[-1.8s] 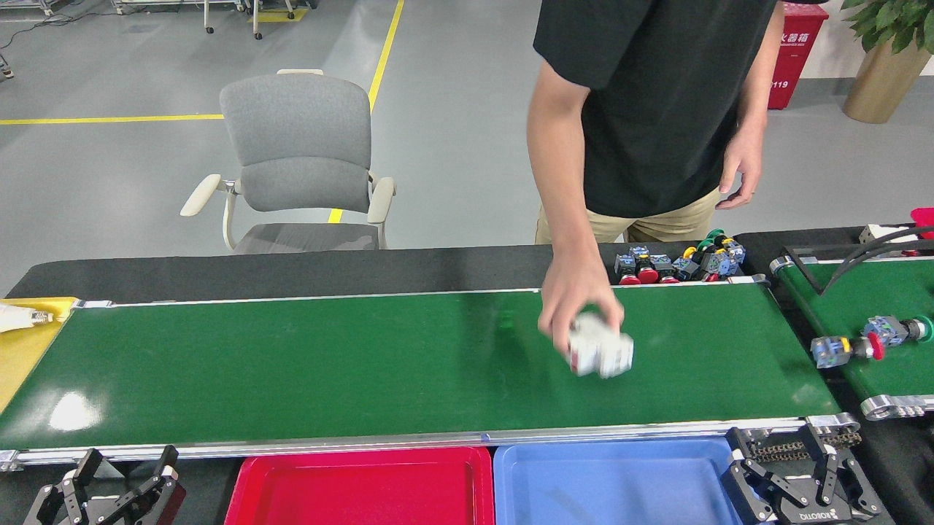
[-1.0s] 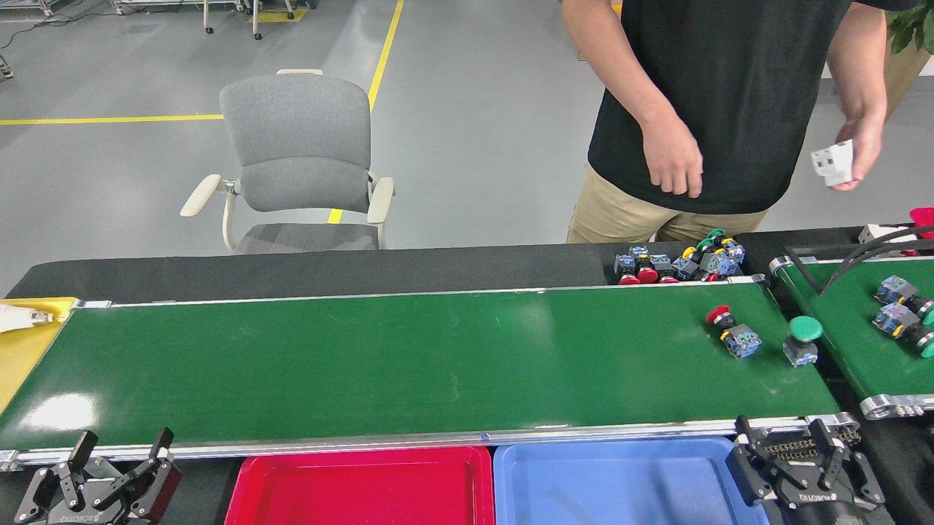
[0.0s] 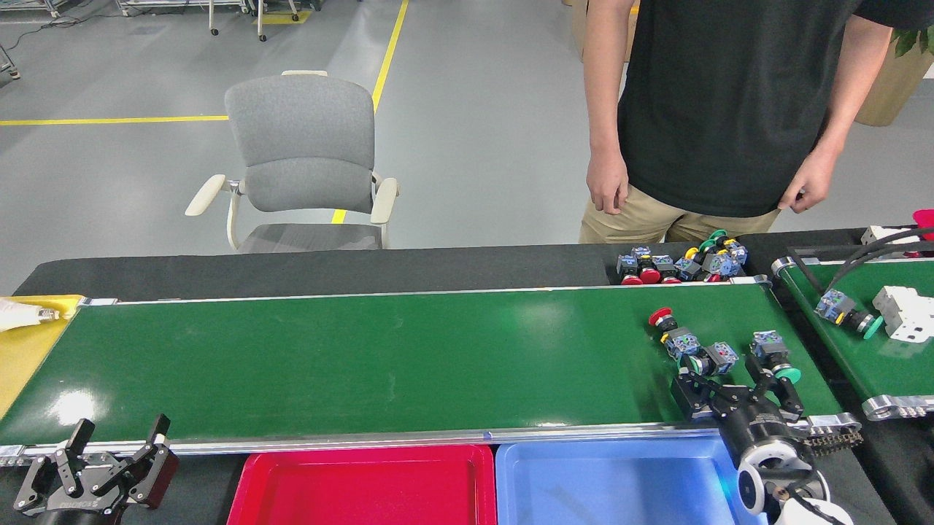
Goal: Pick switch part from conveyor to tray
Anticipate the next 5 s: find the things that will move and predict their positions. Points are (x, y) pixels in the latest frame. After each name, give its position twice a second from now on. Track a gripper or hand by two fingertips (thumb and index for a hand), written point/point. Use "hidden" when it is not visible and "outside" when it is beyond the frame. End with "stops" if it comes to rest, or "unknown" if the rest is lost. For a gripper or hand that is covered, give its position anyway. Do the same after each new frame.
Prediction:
white circuit breaker: (906, 314) (869, 316) (841, 320) (809, 337) (777, 343) (748, 344) (720, 345) (690, 347) (662, 347) (614, 344) (587, 345)
red push-button switch: (674, 334) (642, 333) (611, 332) (582, 335) (551, 335) (522, 335) (494, 336) (464, 337) (437, 337) (389, 340) (363, 340)
green push-button switch: (712, 362) (689, 358) (520, 384) (433, 473) (413, 508) (413, 508) (414, 507) (416, 506) (415, 506) (381, 513) (386, 512)
green push-button switch: (775, 357) (748, 360) (718, 361) (687, 364) (656, 365) (626, 365) (599, 359) (552, 367) (428, 457) (361, 477) (364, 475)
green push-button switch: (849, 314) (785, 351) (751, 356) (722, 359) (690, 359) (660, 359) (630, 355) (581, 363) (454, 433) hidden hidden
red push-button switch: (715, 267) (715, 267) (715, 267) (743, 230) (838, 284) (861, 326) (807, 343) (752, 365) (723, 366) (672, 360) (642, 364)
yellow push-button switch: hidden hidden hidden hidden hidden hidden hidden (906, 372) (863, 386) (815, 405) (799, 421)
green push-button switch: hidden hidden hidden hidden hidden hidden hidden (916, 327) (884, 331) (797, 338) (771, 364)
green push-button switch: hidden hidden hidden hidden hidden hidden hidden (926, 299) (905, 307) (849, 302) (822, 324)
red push-button switch: (628, 270) (628, 270) (628, 270) (624, 271) (621, 271) (620, 271) (637, 272) (660, 273) (676, 271) (887, 231) hidden
red push-button switch: (644, 265) (644, 265) (644, 265) (641, 266) (639, 266) (638, 265) (654, 269) (679, 272) (704, 269) (916, 221) hidden
red push-button switch: (664, 270) (664, 270) (664, 270) (661, 272) (658, 272) (657, 271) (669, 273) (684, 274) hidden hidden hidden
hand on the left: (625, 200)/(611, 211) (693, 236)/(687, 254) (719, 268)/(699, 275) (757, 221)/(739, 250) (869, 253)/(829, 274) (738, 227)/(707, 242) (643, 219)/(630, 243) (666, 253)/(659, 283) (686, 260)/(685, 277) (892, 212)/(869, 230) (914, 222)/(904, 244)
hand on the right: (781, 206)/(795, 211) (732, 233)/(765, 256) (719, 240)/(741, 272) (784, 205)/(798, 237) outside (861, 195)/(874, 209) (781, 219)/(796, 241) (677, 248)/(693, 282) (685, 240)/(692, 277) (863, 166)/(898, 214) outside
robot's left gripper: (94, 424)/(164, 420) (94, 423)/(164, 419) (92, 427)/(163, 424) (97, 429)/(168, 426) (103, 432)/(173, 431) (105, 428)/(174, 427) (104, 421)/(173, 419) (101, 419)/(170, 417) (168, 391)/(231, 397) (335, 353)/(394, 366) (327, 344)/(383, 353)
robot's right gripper: (744, 359)/(684, 359) (690, 351)/(676, 351) (545, 352)/(514, 373) (473, 386)/(427, 436) (759, 430)/(692, 428) (675, 377)/(616, 384) (648, 364)/(592, 373) (588, 347)/(582, 348) (478, 411)/(435, 466) (705, 460)/(648, 467) (690, 386)/(631, 390)

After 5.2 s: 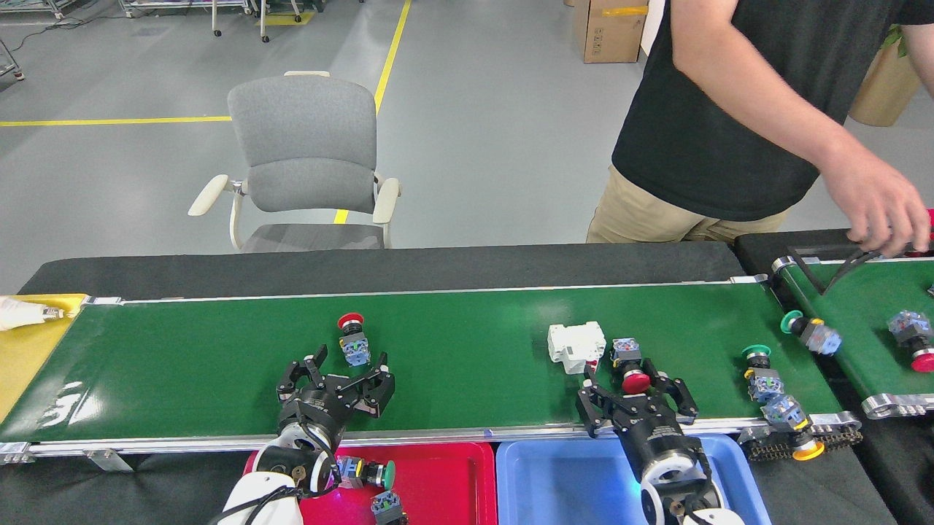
white circuit breaker: (576, 346) (543, 347) (503, 354) (471, 356) (458, 356) (426, 354) (376, 359) (353, 356) (377, 353) (413, 356) (411, 356)
white circuit breaker: hidden hidden hidden hidden hidden hidden (921, 300) (887, 299) (867, 308) (860, 330) (820, 346)
red push-button switch: (353, 340) (320, 341) (389, 405) hidden hidden hidden hidden hidden hidden hidden hidden
green push-button switch: (365, 474) (359, 474) hidden (368, 472) (381, 470) (379, 470) (358, 472) (333, 472) (339, 470) (350, 466) (351, 465)
red push-button switch: (630, 366) (595, 362) (440, 503) hidden (360, 505) (359, 505) (346, 506) (339, 509) (345, 507) (355, 504) (357, 503)
yellow push-button switch: (792, 427) (806, 502) (793, 519) (798, 519) hidden (811, 524) (790, 518) (788, 516) (795, 518) (807, 522) (810, 522)
green push-button switch: (762, 375) (724, 372) (703, 379) (671, 380) (656, 388) (614, 378) (424, 493) (433, 515) (438, 514) (447, 512) (449, 512)
green push-button switch: (811, 332) (749, 345) (729, 353) (698, 354) (687, 362) (653, 360) (600, 356) (564, 354) (539, 355) (520, 357) (489, 357)
red push-button switch: (914, 340) (882, 341) (826, 365) (766, 365) (748, 375) (713, 373) (659, 366) (622, 365) (597, 368) (589, 366) (583, 353)
red push-button switch: hidden (909, 293) (889, 303) (867, 310) (862, 340) (788, 360) (730, 352) (693, 350) (671, 353) (655, 358) (629, 360)
red push-button switch: hidden (930, 281) (921, 296) (891, 302) (895, 324) (842, 346) (764, 353) (726, 351) (704, 354) (688, 360) (660, 360)
red push-button switch: hidden hidden (881, 232) (916, 284) (923, 317) (887, 322) (830, 317) (777, 324) (757, 333) (743, 341) (714, 342)
hand on the left: (922, 226)/(916, 249) (661, 205)/(653, 219) (654, 213)/(643, 227) (639, 211)/(631, 224) (654, 203)/(642, 218) (668, 225)/(656, 238) (632, 210)/(612, 225) (622, 209)/(604, 223) (631, 209)/(614, 223) (647, 210)/(629, 225) (648, 210)/(629, 225)
hand on the right: outside (855, 227)/(919, 230) (855, 233)/(912, 240) outside outside (817, 229)/(836, 232) (790, 220)/(800, 220) (778, 218)/(789, 219) (785, 227)/(794, 229) (805, 234)/(815, 236) (807, 235)/(817, 237)
robot's left gripper: (328, 349)/(383, 357) (328, 342)/(336, 342) (389, 405)/(410, 417) (337, 433)/(388, 468) (228, 422)/(293, 427) (334, 374)/(388, 397) (343, 364)/(392, 380) (341, 361)/(352, 363) (368, 352)/(377, 355) (403, 369)/(412, 374) (398, 368)/(407, 372)
robot's right gripper: (628, 360)/(603, 363) (593, 364)/(586, 366) (474, 431)/(428, 487) (713, 447)/(653, 457) (679, 413)/(618, 419) (614, 388)/(610, 389) (472, 432)/(424, 486) (691, 450)/(631, 458) (641, 380)/(581, 389) (593, 363)/(561, 368) (576, 356)/(574, 357)

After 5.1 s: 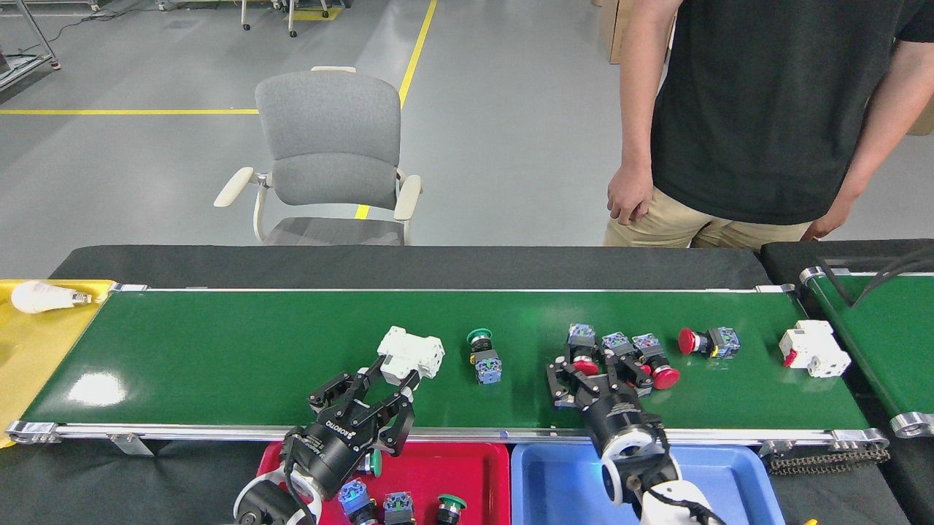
white circuit breaker: (410, 356) (380, 343) (597, 444) (574, 490) hidden (554, 497) (557, 496) (573, 500) (588, 503) (575, 501) (564, 499)
white circuit breaker: (814, 349) (767, 342) (734, 341) (710, 345) (679, 347) (625, 341) (597, 343) (591, 346) (622, 374) (683, 479) (672, 492)
green push-button switch: (398, 512) (389, 515) (388, 515) (394, 514) (403, 512) hidden hidden (374, 522) hidden hidden hidden
green push-button switch: (352, 465) (341, 469) (339, 471) (345, 469) (344, 471) (322, 480) (318, 477) (338, 468) (356, 464) (339, 471) (326, 476)
red push-button switch: (358, 503) (346, 507) (346, 508) (351, 506) (349, 508) (328, 514) (331, 513) (346, 509) hidden (347, 510) (335, 514)
yellow push-button switch: (810, 522) hidden (791, 521) hidden hidden (786, 514) (788, 515) (798, 519) hidden hidden hidden
green push-button switch: (450, 512) (440, 515) (439, 515) (444, 514) (444, 514) (429, 516) (432, 515) (447, 513) (460, 511) (449, 514) (438, 516)
green push-button switch: (485, 357) (440, 357) (408, 360) (382, 360) (348, 361) (294, 369) (266, 368) (305, 381) (399, 473) (387, 491) (375, 494)
red push-button switch: (582, 351) (738, 365) (750, 382) (618, 417) (413, 477) (367, 492) (371, 490) (388, 485) (405, 483) (387, 485) (378, 489)
red push-button switch: (625, 360) (580, 356) (547, 357) (521, 358) (488, 361) (436, 362) (407, 363) (397, 360) (384, 356) (332, 362) (283, 368)
red push-button switch: (655, 360) (610, 357) (577, 359) (551, 360) (518, 361) (466, 361) (438, 363) (426, 361) (413, 357) (360, 363) (312, 368)
red push-button switch: (709, 343) (664, 337) (631, 337) (608, 340) (577, 341) (524, 339) (496, 340) (487, 341) (476, 340) (423, 343) (376, 347)
hand on the left: (648, 210)/(629, 225) (630, 206)/(614, 222) (629, 206)/(613, 220) (638, 207)/(621, 222) (637, 206)/(620, 222) (611, 203)/(594, 218) (614, 204)/(597, 219) (641, 210)/(623, 224) (670, 214)/(651, 229) (644, 208)/(625, 222) (626, 205)/(608, 219)
hand on the right: (807, 235)/(817, 238) (786, 229)/(797, 229) (784, 229)/(794, 230) (794, 233)/(804, 234) (794, 234)/(805, 234) (763, 224)/(775, 223) (766, 225)/(778, 223) (798, 235)/(810, 234) (831, 248)/(844, 246) (802, 235)/(814, 233) (780, 228)/(791, 227)
robot's left gripper: (398, 367)/(407, 372) (366, 355)/(376, 359) (565, 446)/(606, 488) (396, 398)/(455, 417) (283, 389)/(345, 402) (268, 392)/(328, 396) (261, 356)/(287, 355) (313, 349)/(322, 351) (375, 432)/(420, 475) (225, 428)/(289, 428) (272, 396)/(334, 403)
robot's right gripper: (582, 345)/(580, 346) (742, 354)/(739, 354) (745, 370)/(741, 370) (657, 387)/(653, 390) (479, 418)/(441, 477) (695, 428)/(634, 432) (669, 364)/(609, 372) (621, 349)/(568, 359) (602, 345)/(600, 345) (731, 443)/(666, 459) (782, 423)/(712, 426)

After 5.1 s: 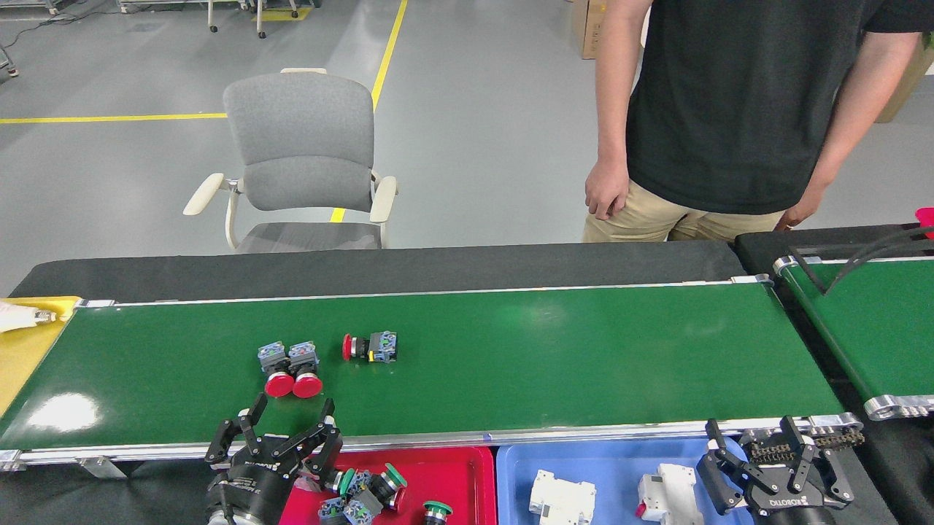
white circuit breaker: (562, 499) (549, 497) (549, 497) (551, 497) (555, 497) (552, 497) (545, 497) (535, 495) (521, 493) stops
white circuit breaker: (670, 494) (656, 490) (655, 490) (658, 491) (662, 492) (659, 492) (650, 489) (640, 484) (624, 475) stops
green push-button switch: (324, 477) (309, 485) (308, 486) (311, 485) (316, 483) (310, 485) (300, 490) (290, 495) (274, 502) stops
red push-button switch: (333, 515) (319, 518) (318, 518) (321, 517) (323, 516) (319, 518) (312, 521) (305, 522) hidden hidden hidden
yellow push-button switch: hidden hidden hidden hidden hidden hidden (760, 513) (753, 501) (739, 487) stops
green push-button switch: (436, 516) (424, 518) (423, 518) (426, 518) (431, 518) (432, 518) (429, 519) (420, 519) (407, 521) stops
green push-button switch: (374, 494) (361, 499) (360, 499) (363, 498) (372, 497) (372, 501) (365, 505) (356, 507) (343, 510) stops
red push-button switch: (276, 369) (223, 380) (190, 375) (227, 400) (319, 452) (348, 476) (338, 481) (329, 485) (312, 491) stops
red push-button switch: (305, 369) (253, 379) (219, 374) (253, 404) hidden hidden hidden hidden hidden hidden hidden
red push-button switch: (369, 347) (320, 354) (290, 356) (282, 356) (268, 355) (230, 360) (186, 368) (135, 380) (76, 396) (92, 412) (215, 477)
hand on the left: (623, 204)/(606, 219) (600, 201)/(582, 216) (597, 201)/(580, 216) (601, 201)/(584, 216) (608, 202)/(590, 216) (603, 201)/(585, 215) (591, 199)/(574, 214) (576, 198)/(558, 213) (551, 197)/(535, 211) stops
hand on the right: (776, 227)/(788, 226) (750, 219)/(762, 216) (747, 219)/(759, 216) (751, 220)/(762, 218) (759, 223)/(771, 220) (754, 221)/(766, 218) (741, 217)/(753, 214) (724, 214)/(735, 210) (696, 207)/(708, 204) stops
robot's left gripper: (268, 398)/(330, 404) (208, 398)/(271, 393) (173, 374)/(229, 364) (227, 373)/(237, 372) (315, 457)/(362, 493) (197, 453)/(259, 458) (132, 432)/(203, 422) (104, 397)/(172, 383) (43, 403)/(114, 380) (72, 384)/(88, 378) (241, 489)/(299, 509)
robot's right gripper: (783, 422)/(713, 425) (784, 424)/(714, 426) (781, 408)/(712, 410) (789, 398)/(720, 399) (790, 395)/(721, 396) (789, 395)/(720, 395) (779, 394)/(713, 397) (778, 390)/(712, 393) (767, 370)/(701, 375) (755, 372)/(692, 377) (749, 375)/(686, 380)

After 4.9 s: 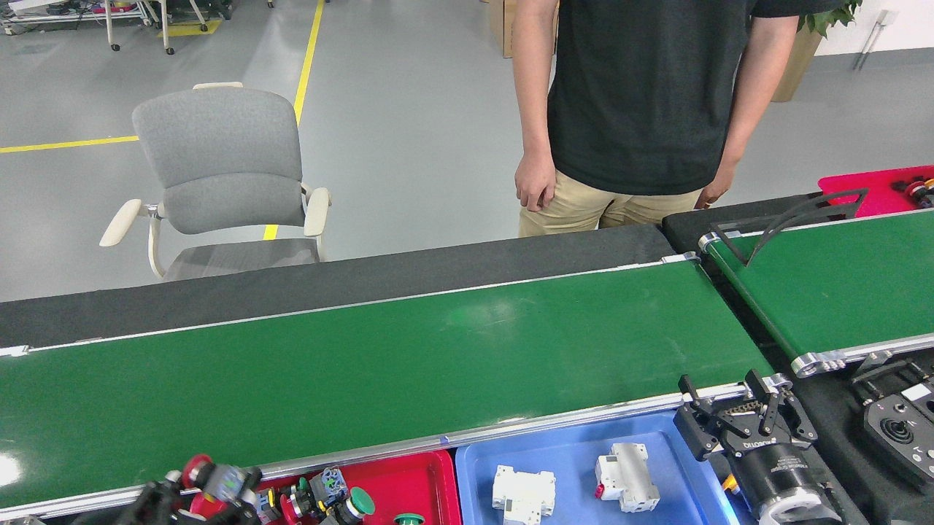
white circuit breaker: (522, 494) (522, 494) (520, 494) (522, 494) (520, 494) (532, 447) (605, 265) (775, 239) (795, 233) (792, 232) (825, 244)
white circuit breaker: (628, 477) (627, 477) (624, 476) (627, 477) (625, 477) (629, 426) (672, 236) (811, 224) (824, 217) (823, 217) (855, 227)
green push-button switch: (274, 502) (273, 503) (269, 504) (272, 503) (270, 504) (275, 502) (290, 496) (299, 491) (299, 490) (296, 491) (315, 481)
yellow push-button switch: (740, 491) (740, 490) (737, 486) (741, 488) (738, 487) hidden hidden hidden hidden (826, 194) (760, 233)
green push-button switch: (409, 522) (409, 522) (405, 522) (408, 522) (406, 522) (411, 522) (422, 520) (429, 519) (429, 519) (426, 521) (442, 518)
green push-button switch: (346, 510) (343, 512) (341, 512) (344, 512) (342, 512) (346, 511) (358, 507) (364, 505) (363, 505) (360, 506) (376, 502)
red push-button switch: (314, 491) (312, 493) (309, 494) (312, 493) (310, 493) (314, 492) (329, 486) (337, 482) (337, 481) (334, 483) (353, 474)
hand on the left: (552, 197)/(536, 211) (549, 195)/(532, 210) (541, 195)/(524, 210) (522, 201)/(506, 216) (509, 296)/(492, 311) (558, 458)/(529, 473) (587, 266)/(577, 298) (658, 316)/(643, 338) (805, 494)/(830, 510) (826, 212)/(848, 197) (771, 238)/(754, 252)
hand on the right: (698, 207)/(709, 204) (695, 207)/(706, 204) (687, 206)/(699, 203) (680, 195)/(690, 192) (627, 236)/(650, 256) (585, 413)/(653, 455) (645, 225)/(697, 243) (767, 226)/(811, 228) (671, 211)/(697, 230) (689, 161)/(715, 179) (750, 206)/(772, 227)
robot's left gripper: (213, 466)/(269, 483) (148, 513)/(217, 515) outside outside/(106, 512) outside/(97, 513) outside/(104, 507) (57, 484)/(137, 473) (63, 480)/(141, 470) (42, 482)/(123, 470) (46, 483)/(127, 471) (108, 455)/(181, 451)
robot's right gripper: (749, 375)/(687, 380) (757, 370)/(693, 375) (756, 358)/(692, 362) (752, 343)/(688, 346) (753, 364)/(689, 367) (737, 405)/(675, 407) (736, 384)/(674, 387) (732, 382)/(670, 384) (729, 383)/(667, 384) (729, 382)/(668, 384) (755, 389)/(691, 387)

